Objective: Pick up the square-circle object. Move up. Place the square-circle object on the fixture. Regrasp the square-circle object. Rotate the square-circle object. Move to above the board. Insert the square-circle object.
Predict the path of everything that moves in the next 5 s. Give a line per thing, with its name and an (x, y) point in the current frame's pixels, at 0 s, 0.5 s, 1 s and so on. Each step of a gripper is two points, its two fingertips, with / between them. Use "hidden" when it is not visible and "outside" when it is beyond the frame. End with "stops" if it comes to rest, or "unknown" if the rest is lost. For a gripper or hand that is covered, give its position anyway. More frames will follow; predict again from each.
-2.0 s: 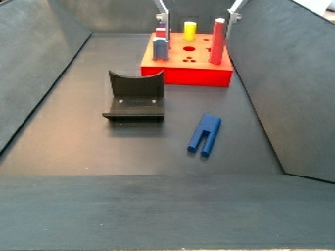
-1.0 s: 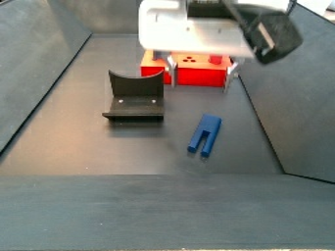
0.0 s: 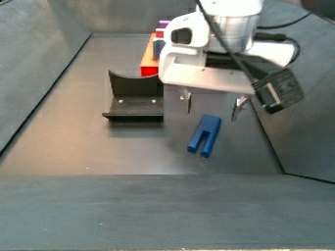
blue two-pronged square-circle piece: (205, 134) (205, 134) (207, 134) (211, 134) (215, 134) (218, 122) (220, 107) (221, 92) (214, 75) (206, 58) (199, 41)
gripper: (190, 113)/(230, 118) (192, 124)/(231, 129) (204, 126)/(228, 129) (208, 123)/(225, 125) (207, 122)/(224, 125) (208, 112)/(226, 115) (209, 98)/(228, 102) (212, 81)/(232, 85) (216, 60)/(239, 63) (212, 41)/(235, 44) (185, 35)/(207, 37)

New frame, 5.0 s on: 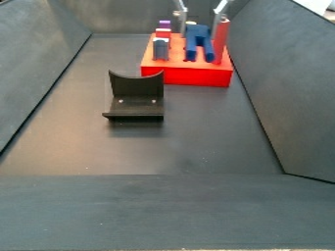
blue two-pronged square-circle piece: (199, 41) (178, 39) (162, 37) (148, 34) (143, 43) (140, 53) (137, 77) (136, 90) stops
gripper: (185, 35)/(207, 37) (166, 33)/(188, 34) (150, 28)/(171, 30) (138, 25)/(158, 26) (127, 22)/(147, 23) (127, 32)/(146, 32) (128, 64)/(145, 63) (127, 79)/(144, 78) (116, 75)/(153, 75) (110, 48)/(151, 48) (107, 20)/(150, 20)

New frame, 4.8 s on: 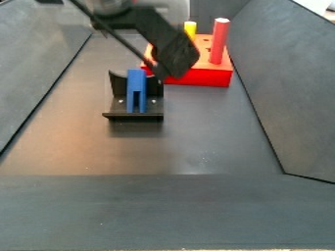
gripper: (107, 32)/(151, 32) (110, 6)/(153, 4) (109, 9)/(152, 5) (109, 11)/(153, 6) (109, 11)/(154, 7) (109, 8)/(156, 6) (108, 5)/(156, 4) (114, 34)/(158, 31) (118, 63)/(158, 60) (119, 83)/(157, 81) (119, 84)/(156, 82)

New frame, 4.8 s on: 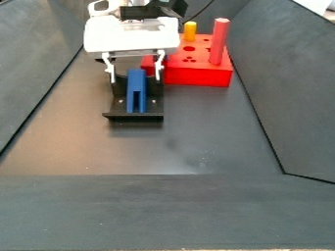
blue two-pronged square-circle piece: (137, 90) (146, 82) (162, 66) (187, 39) (221, 8) (219, 3) (214, 5) (219, 5) stops
gripper: (119, 84)/(156, 82) (133, 87)/(150, 86) (150, 67)/(169, 66) (177, 38)/(197, 37) (210, 2)/(232, 2) outside outside outside outside outside outside

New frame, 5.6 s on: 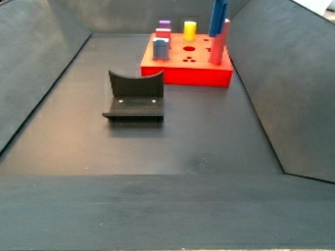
blue two-pronged square-circle piece: (220, 5) (220, 5) (220, 5) (220, 8) (219, 25) (214, 53) (211, 74) (209, 84) stops
gripper: outside outside outside outside (227, 23)/(207, 23) (222, 52)/(203, 52) (217, 73)/(200, 73) (215, 83)/(199, 83) (225, 82)/(188, 82) stops

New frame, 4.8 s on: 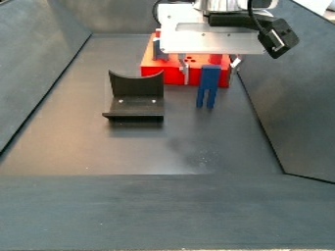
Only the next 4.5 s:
gripper: (225, 82)/(188, 82) (226, 77)/(189, 77) (234, 52)/(192, 52) (232, 51)/(195, 56) (227, 49)/(199, 59) (220, 47)/(206, 61) (214, 46)/(214, 63) (207, 46)/(221, 63) (201, 47)/(228, 62) (197, 48)/(233, 60)

